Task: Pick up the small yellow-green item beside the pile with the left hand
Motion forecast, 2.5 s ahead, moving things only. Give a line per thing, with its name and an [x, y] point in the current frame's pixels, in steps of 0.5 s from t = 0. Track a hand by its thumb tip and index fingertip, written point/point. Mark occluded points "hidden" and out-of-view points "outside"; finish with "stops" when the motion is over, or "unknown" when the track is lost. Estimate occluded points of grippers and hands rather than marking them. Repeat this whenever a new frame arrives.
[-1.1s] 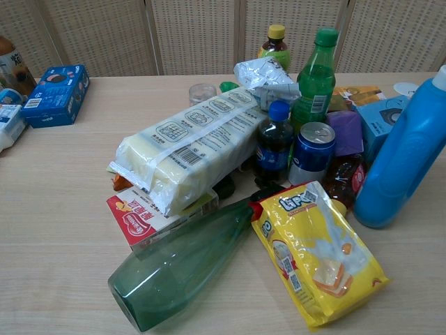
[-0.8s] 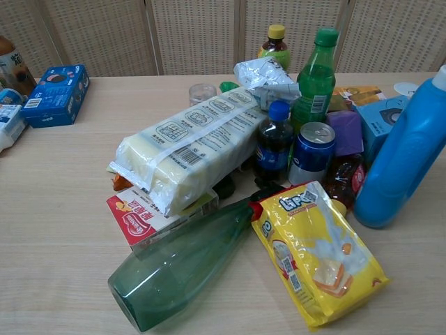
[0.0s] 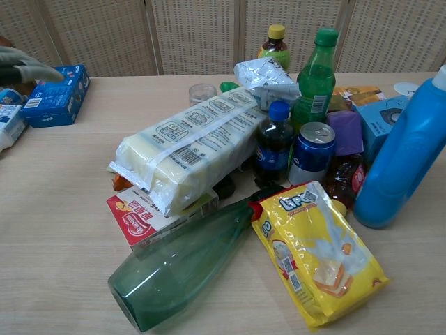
small yellow-green packet: [135, 154] [135, 154] [135, 154] [129, 156] [117, 120] [70, 15]
left robot hand: [0, 126]/[63, 78] [91, 167]/[146, 114] [111, 174]/[157, 125] [114, 172]/[147, 138] [102, 135]/[123, 102] [43, 24]/[75, 0]

